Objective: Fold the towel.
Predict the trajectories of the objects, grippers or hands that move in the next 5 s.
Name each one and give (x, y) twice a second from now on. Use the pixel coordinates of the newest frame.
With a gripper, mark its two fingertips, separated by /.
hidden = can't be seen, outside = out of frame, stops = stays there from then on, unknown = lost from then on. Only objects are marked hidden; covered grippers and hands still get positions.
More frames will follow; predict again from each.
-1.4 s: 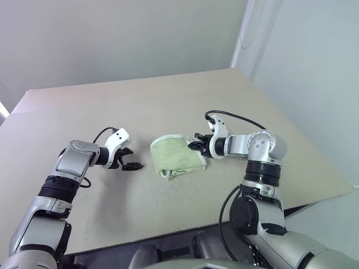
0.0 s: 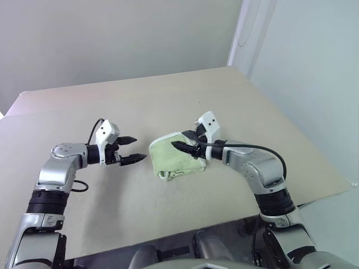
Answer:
light green towel: (176, 156) (172, 160) (172, 161) (175, 159) (175, 158) (176, 155) (187, 131) (217, 114) (220, 133) (222, 140) (220, 142)
left gripper: (137, 140)/(147, 155) (140, 138)/(149, 155) (142, 140)/(151, 156) (144, 140)/(153, 156) (144, 139)/(154, 155) (145, 137)/(155, 153) (146, 136)/(156, 152) (147, 136)/(157, 152) (148, 136)/(158, 152) (146, 140)/(155, 156) (142, 144)/(152, 160)
right gripper: (171, 142)/(181, 132) (163, 159)/(173, 147) (167, 172)/(174, 155) (178, 186)/(181, 160) (180, 177)/(181, 154) (183, 168)/(183, 155) (196, 138)/(198, 134) (220, 123)/(225, 118) (220, 145)/(231, 131) (210, 140)/(225, 128) (202, 137)/(216, 130)

